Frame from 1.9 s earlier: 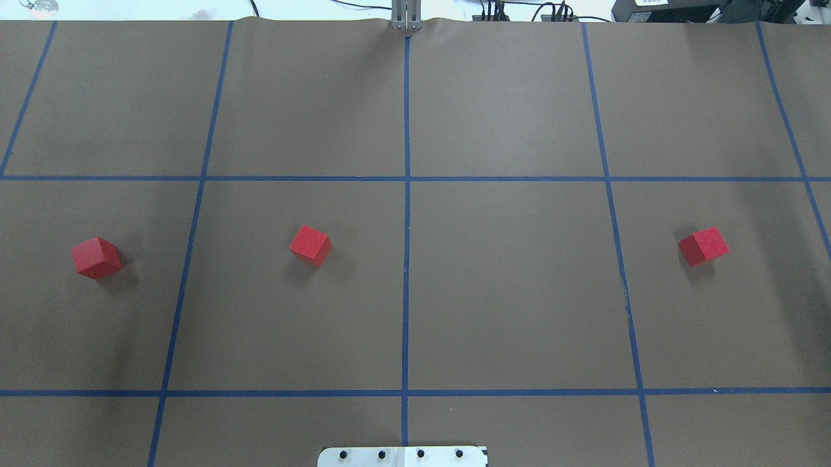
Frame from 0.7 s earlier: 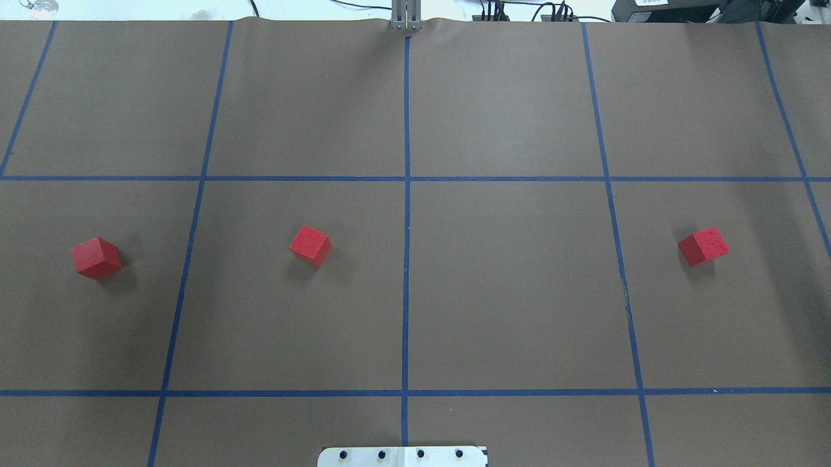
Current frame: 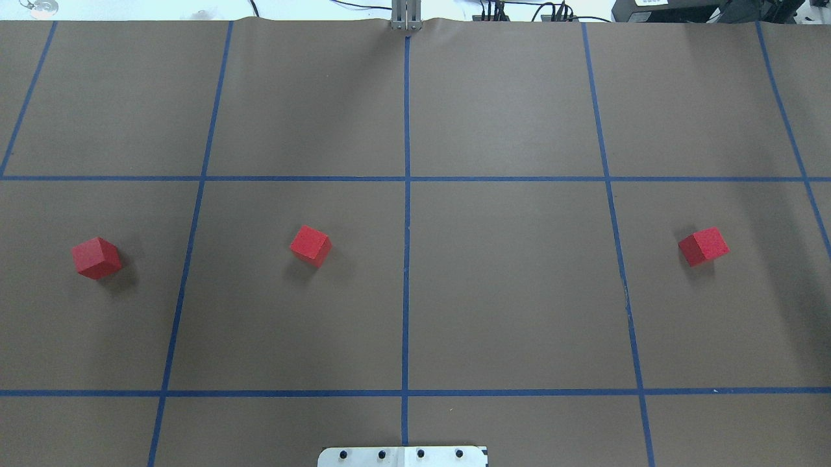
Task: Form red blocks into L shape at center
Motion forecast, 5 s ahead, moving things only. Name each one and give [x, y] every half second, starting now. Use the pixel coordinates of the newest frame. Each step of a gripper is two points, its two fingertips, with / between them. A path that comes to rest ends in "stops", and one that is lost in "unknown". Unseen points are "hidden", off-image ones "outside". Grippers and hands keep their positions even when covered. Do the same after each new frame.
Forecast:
robot's left gripper: outside [52, 85]/[97, 95] [166, 120]/[215, 127] [253, 183]/[301, 197] [278, 215]/[325, 229] [296, 227]/[342, 242] [298, 231]/[344, 246] [289, 228]/[335, 244] [286, 234]/[331, 249] [287, 241]/[331, 255] [291, 244]/[331, 257]

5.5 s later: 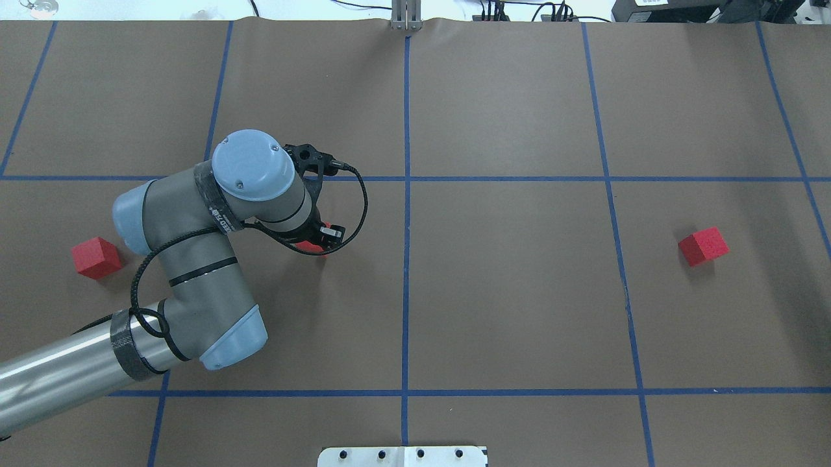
red cube: [313, 239] [340, 197] [375, 174] [396, 173] [403, 187] stops
robot's left gripper: [301, 238]/[328, 245] [327, 190]/[357, 194] [375, 166]/[403, 164] [383, 176]/[410, 174] [392, 189]/[419, 188] [391, 192]/[429, 191] [364, 129]/[414, 123] [291, 97]/[343, 93] [276, 91]/[328, 89] stops
robot's right gripper: outside outside outside outside outside outside outside [803, 196]/outside [702, 247]/[746, 246] [694, 263]/[738, 259] [707, 257]/[751, 252]

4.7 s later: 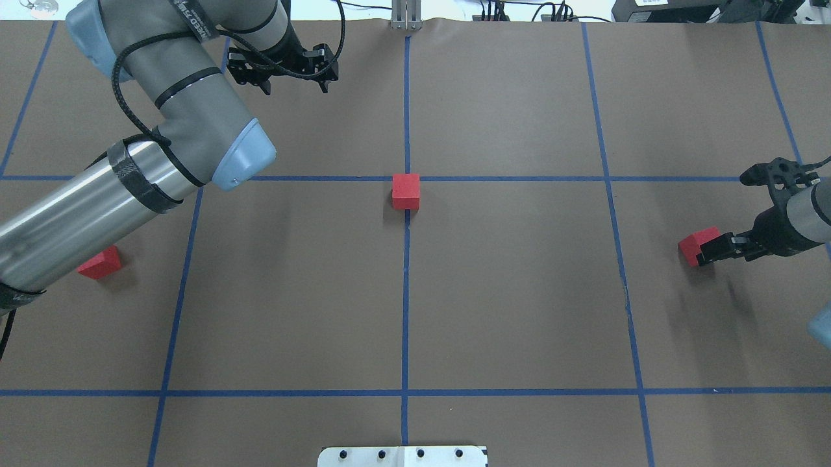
robot's left gripper: [272, 89]/[324, 88] [269, 94]/[321, 93] [265, 98]/[317, 97] [263, 101]/[314, 99] [260, 103]/[310, 101] [260, 103]/[310, 102] [259, 104]/[309, 102] [257, 102]/[307, 101] [255, 99]/[305, 98] stops
robot's right gripper: [701, 261]/[744, 256] [702, 256]/[745, 250] [695, 257]/[738, 250] [691, 248]/[734, 238] [688, 246]/[727, 236] [692, 245]/[722, 237] [696, 240]/[726, 231] [703, 246]/[733, 239] [699, 252]/[729, 246] stops

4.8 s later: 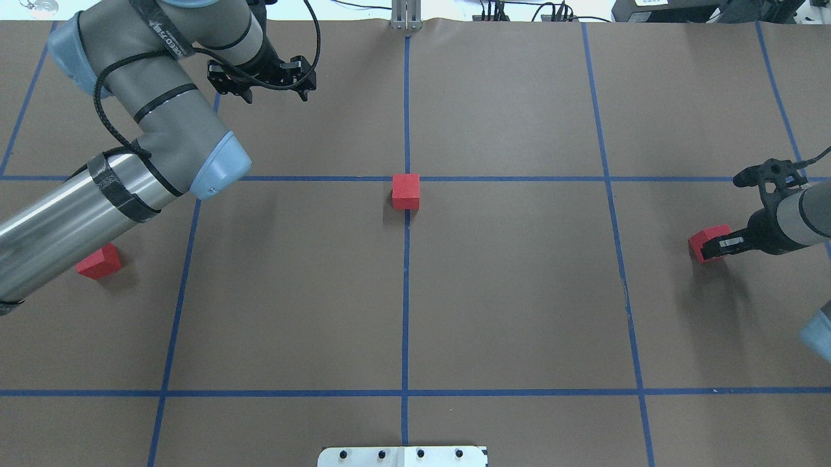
red cube: [713, 244] [703, 225] [640, 175] [558, 184] [476, 194] [436, 219] [408, 237] [405, 231] [410, 214] stops
robot's left gripper: [253, 98]/[304, 96] [247, 90]/[297, 88] [217, 75]/[269, 75] [184, 64]/[236, 66] [139, 46]/[190, 49] [114, 40]/[165, 45] [99, 49]/[150, 54] stops
robot's right gripper: [705, 254]/[730, 249] [707, 237]/[732, 233] [627, 182]/[654, 179] [534, 184]/[560, 178] [461, 200]/[488, 195] [414, 235]/[442, 232] [394, 246]/[422, 244] [393, 239]/[421, 237] [399, 220]/[427, 219] stops

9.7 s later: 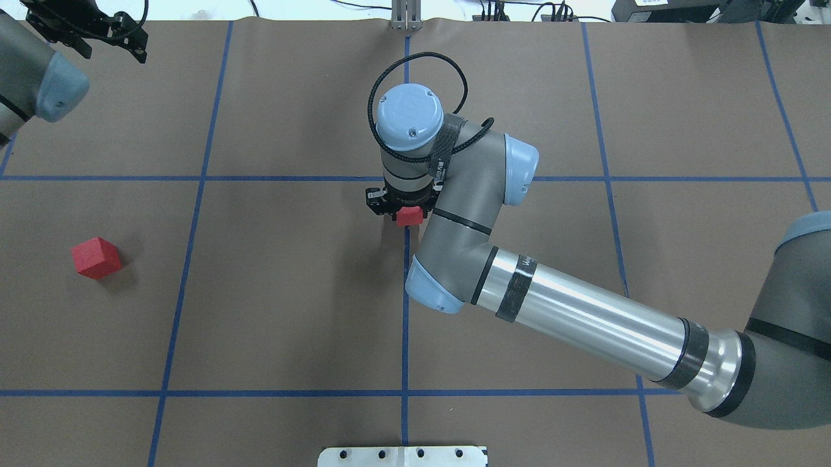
robot's left gripper: [92, 55]/[143, 60] [93, 54]/[143, 59] [92, 55]/[143, 60] [92, 55]/[143, 60] [92, 54]/[143, 59] [64, 84]/[116, 84] [58, 166]/[109, 158] [67, 228]/[117, 218] [51, 244]/[102, 234] [58, 247]/[109, 236] [70, 257]/[120, 245]
robot's right gripper: [397, 217]/[424, 214] [397, 217]/[424, 214] [396, 217]/[424, 214] [393, 216]/[427, 213] [385, 202]/[430, 198] [407, 158]/[459, 158] [459, 127]/[511, 126] [483, 117]/[534, 115] [485, 117]/[536, 115] [487, 119]/[538, 117] [490, 122]/[541, 121]

